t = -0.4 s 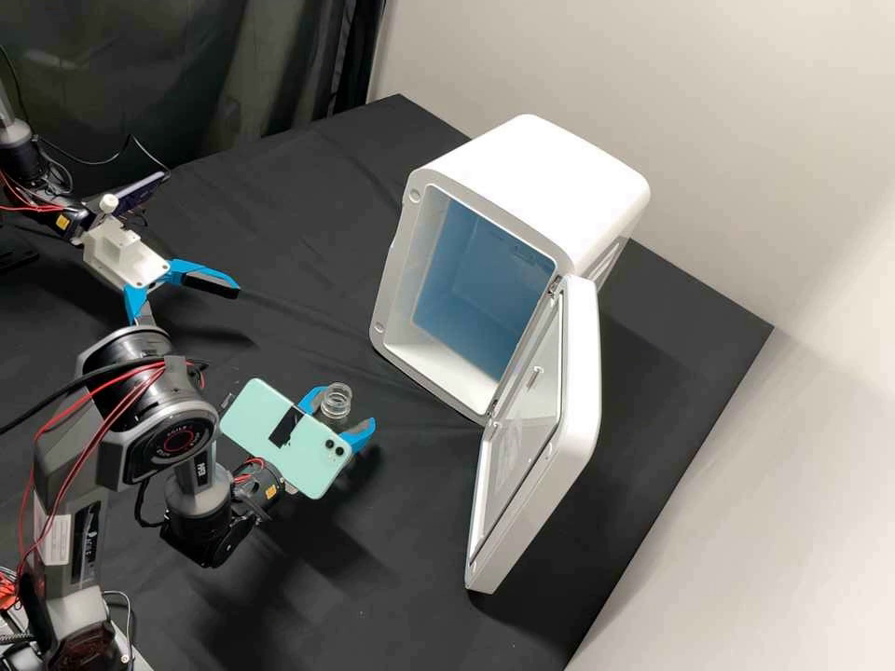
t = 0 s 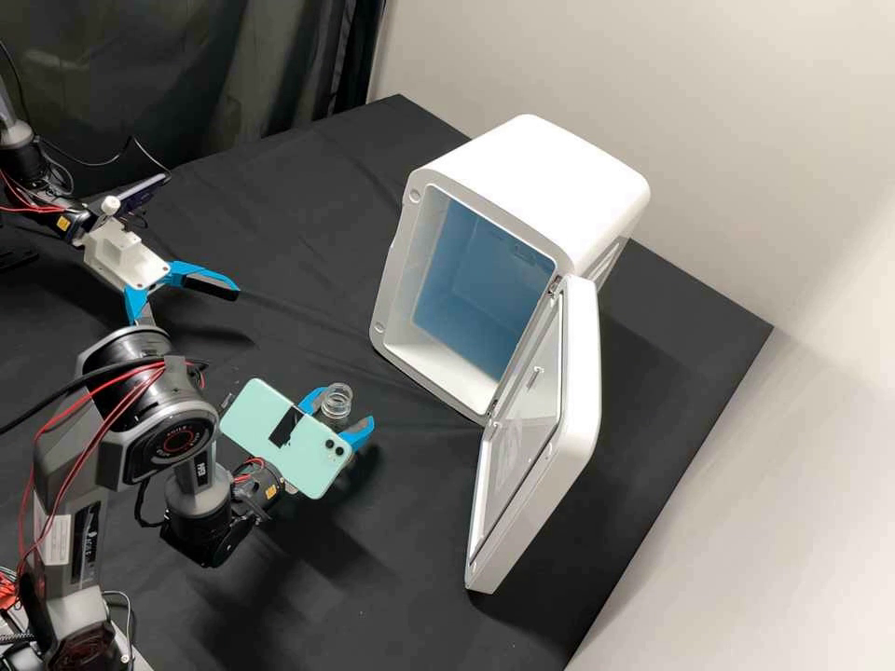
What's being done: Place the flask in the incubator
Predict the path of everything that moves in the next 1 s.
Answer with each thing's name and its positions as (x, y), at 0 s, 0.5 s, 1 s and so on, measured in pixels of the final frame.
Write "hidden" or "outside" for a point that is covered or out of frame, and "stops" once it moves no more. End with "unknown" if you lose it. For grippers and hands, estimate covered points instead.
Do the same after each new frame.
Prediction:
clear glass flask: (333, 417) (344, 411) (387, 401)
robot's right gripper: (347, 438) (386, 424) (399, 409)

